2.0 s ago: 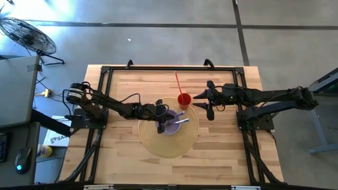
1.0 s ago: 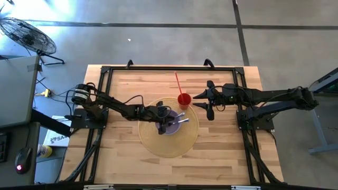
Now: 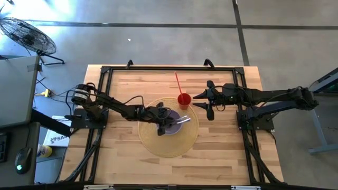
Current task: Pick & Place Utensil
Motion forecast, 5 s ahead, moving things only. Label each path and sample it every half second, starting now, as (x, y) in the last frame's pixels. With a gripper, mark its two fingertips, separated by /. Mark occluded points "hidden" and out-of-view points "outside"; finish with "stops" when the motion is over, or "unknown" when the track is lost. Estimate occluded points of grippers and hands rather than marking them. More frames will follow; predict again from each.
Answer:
robot's left gripper: (174, 119)/(174, 121) (174, 119)/(174, 121) (172, 117)/(172, 119) (160, 110)/(161, 112) (148, 104)/(148, 106) (138, 100)/(139, 102) (133, 98)/(133, 100) (129, 97)/(129, 99) stops
robot's right gripper: (192, 104)/(193, 98) (192, 104)/(193, 98) (192, 104)/(193, 99) (193, 104)/(193, 99) (192, 104)/(193, 98) (192, 103)/(192, 98) (194, 98)/(195, 94) (203, 99)/(203, 98) (206, 101)/(206, 101) (212, 103)/(212, 103) (215, 107)/(215, 107)

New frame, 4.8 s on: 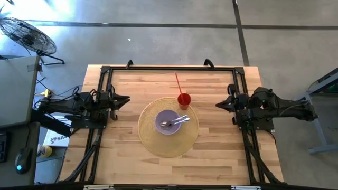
robot's left gripper: (129, 97)/(130, 99) (130, 98)/(130, 100) (130, 98)/(130, 100) (131, 100)/(131, 102) (134, 104)/(134, 106) (135, 108)/(135, 110) stops
robot's right gripper: (216, 105)/(216, 105) (216, 108)/(216, 108) (217, 110)/(217, 110) (213, 112)/(213, 112) stops

